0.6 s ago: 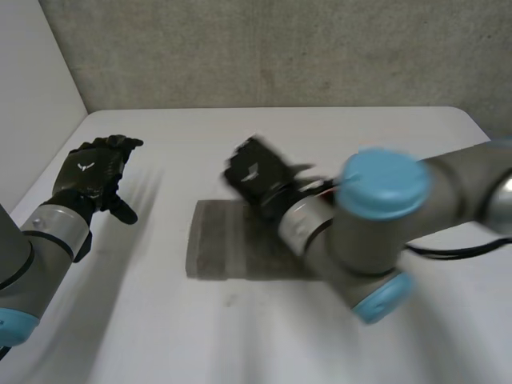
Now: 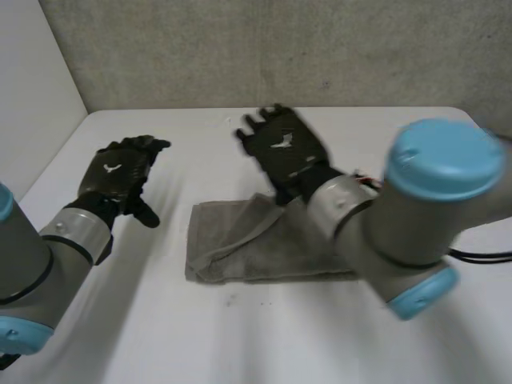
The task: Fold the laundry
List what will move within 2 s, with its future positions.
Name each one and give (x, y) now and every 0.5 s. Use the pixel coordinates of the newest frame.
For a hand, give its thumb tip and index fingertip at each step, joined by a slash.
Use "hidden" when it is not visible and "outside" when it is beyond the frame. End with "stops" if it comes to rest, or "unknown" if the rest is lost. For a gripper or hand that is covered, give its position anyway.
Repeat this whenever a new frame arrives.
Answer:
gray towel: (274, 238) (275, 237) (274, 234) (266, 236) (248, 247)
left robot hand: (154, 223)/(169, 144) (214, 249)/(237, 179) (216, 255)/(237, 187) (184, 245)/(199, 174) (159, 230)/(174, 155)
right robot hand: (280, 201)/(238, 133) (330, 262)/(300, 197) (357, 258)/(336, 208) (332, 233)/(305, 188) (250, 243)/(201, 179)

